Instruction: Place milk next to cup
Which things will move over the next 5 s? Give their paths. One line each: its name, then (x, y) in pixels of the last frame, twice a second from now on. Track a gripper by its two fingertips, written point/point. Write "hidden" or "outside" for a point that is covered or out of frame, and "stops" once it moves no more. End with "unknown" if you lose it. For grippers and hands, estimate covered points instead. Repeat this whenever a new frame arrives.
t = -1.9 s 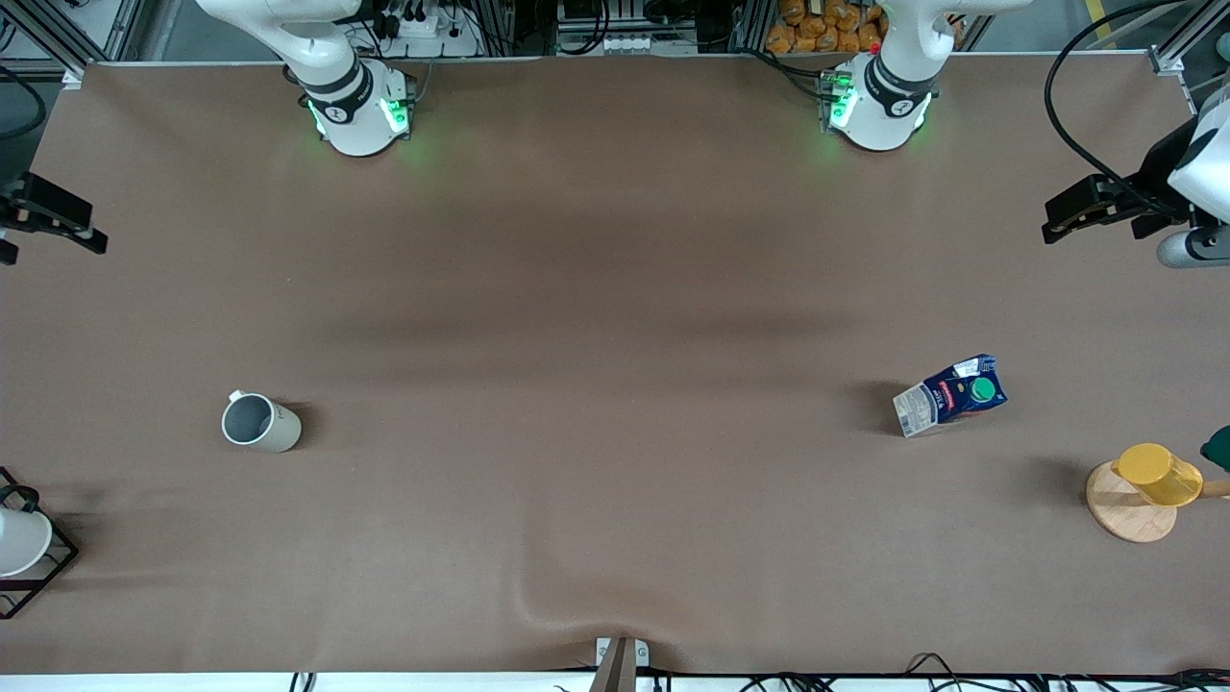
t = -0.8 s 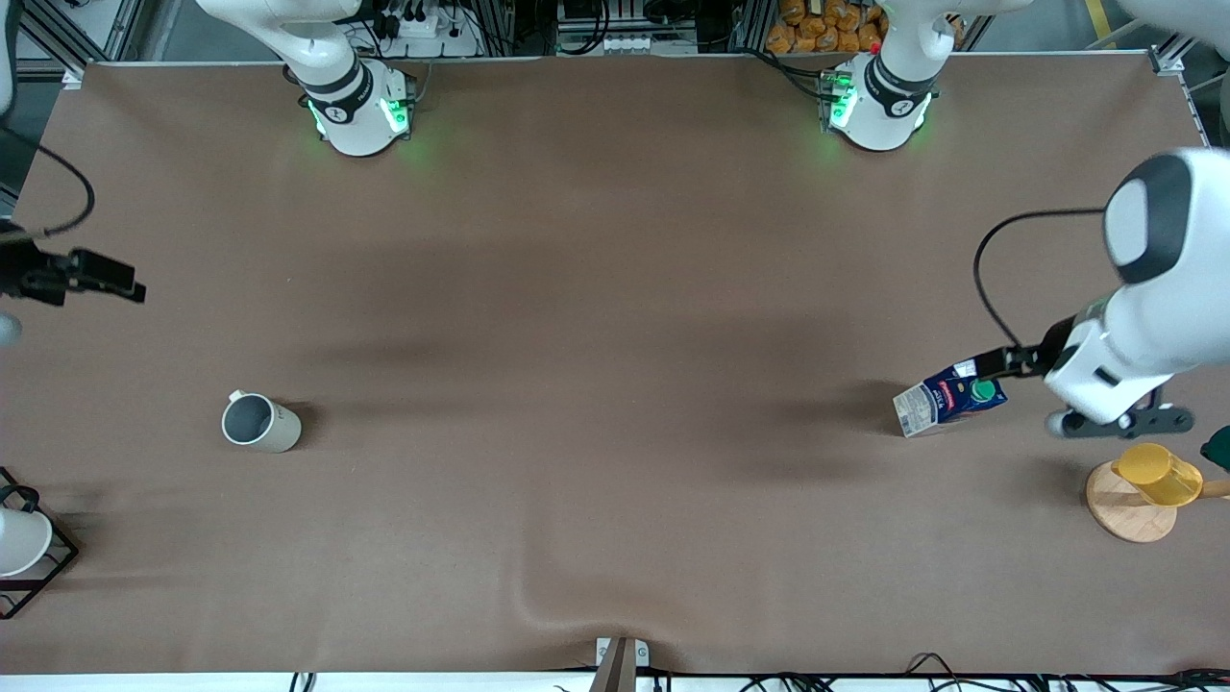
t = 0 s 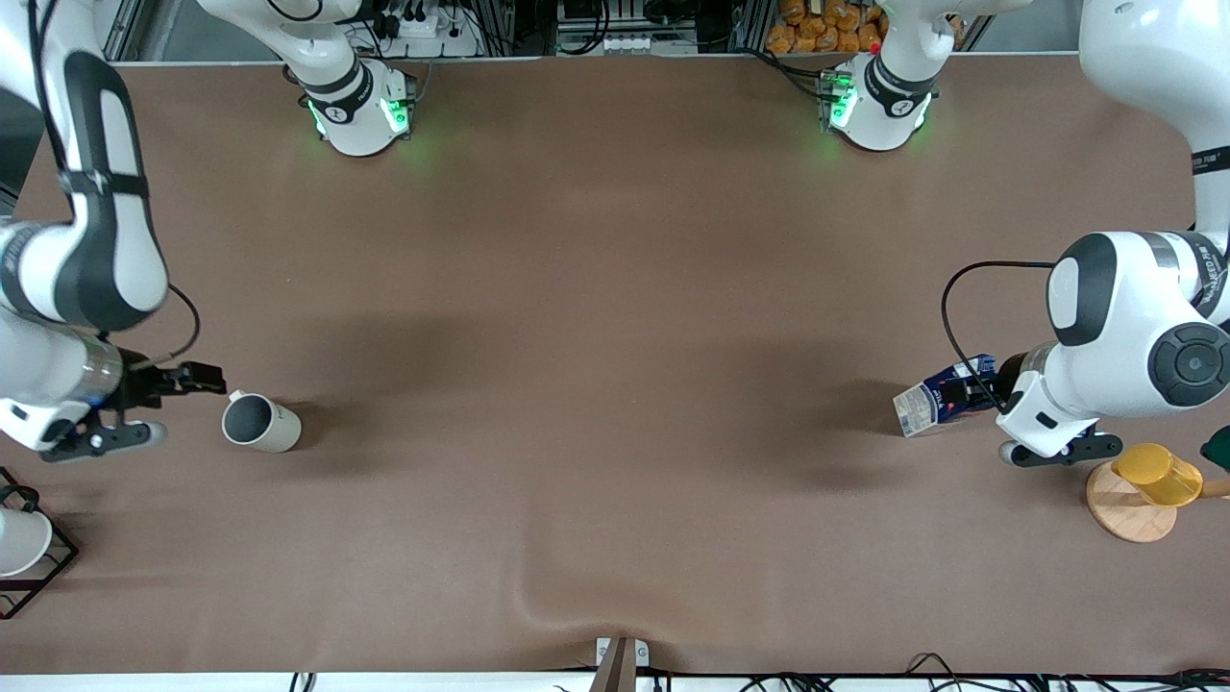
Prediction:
grey cup: (261, 423) (265, 422) (269, 421) (315, 414) (390, 403) (465, 391) (555, 383) (616, 376) (629, 374) stops
blue and white milk carton: (949, 396) (950, 398) (951, 401) (947, 394) (941, 381) (934, 368) (911, 358) (873, 345) (822, 326) (794, 317) hidden
robot's left gripper: (951, 394)/(1012, 385) (946, 394)/(1004, 385) (957, 394)/(983, 390) (970, 397)/(995, 393) (945, 367)/(972, 366) (944, 357)/(971, 356) (924, 344)/(952, 344) (880, 325)/(906, 325) (833, 311)/(859, 310) (758, 289)/(782, 291) (690, 280)/(714, 278)
robot's right gripper: (159, 400)/(219, 387) (195, 427)/(237, 414) (226, 427)/(244, 421) (240, 428)/(242, 427) (291, 419)/(293, 419) (426, 389)/(428, 390) (538, 368)/(540, 369) (598, 361)/(600, 361) (607, 360)/(610, 361) (572, 354)/(607, 374) (448, 367)/(505, 387)

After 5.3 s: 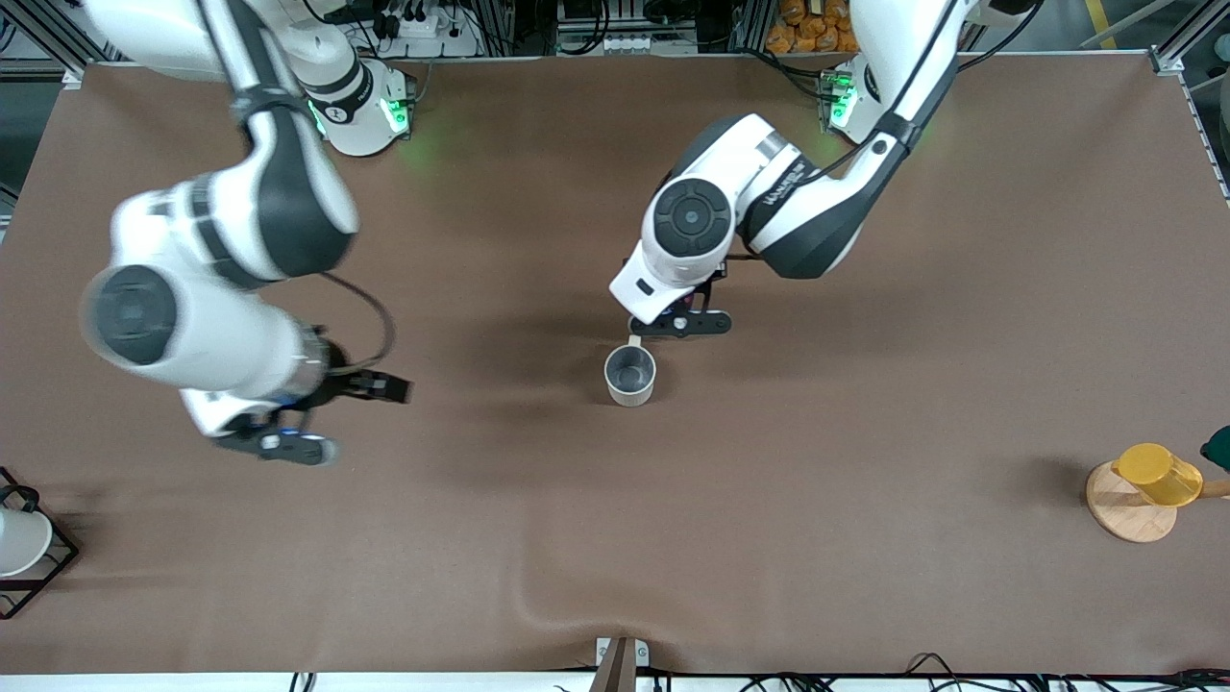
robot's left gripper: (659, 281)/(682, 280) (634, 285)/(657, 284) (628, 292)/(650, 290) (629, 294)/(652, 291) (613, 296)/(663, 290) (620, 277)/(680, 270) (794, 288)/(863, 268) (953, 308)/(1024, 292) (1041, 280)/(1118, 268) (1060, 266)/(1138, 254) (1038, 264)/(1117, 255)
robot's right gripper: (336, 383)/(399, 395) (185, 389)/(250, 390) (87, 388)/(151, 374) (51, 356)/(121, 337) (69, 329)/(139, 315) (46, 279)/(122, 276) (67, 266)/(144, 271) (46, 270)/(125, 269) stops

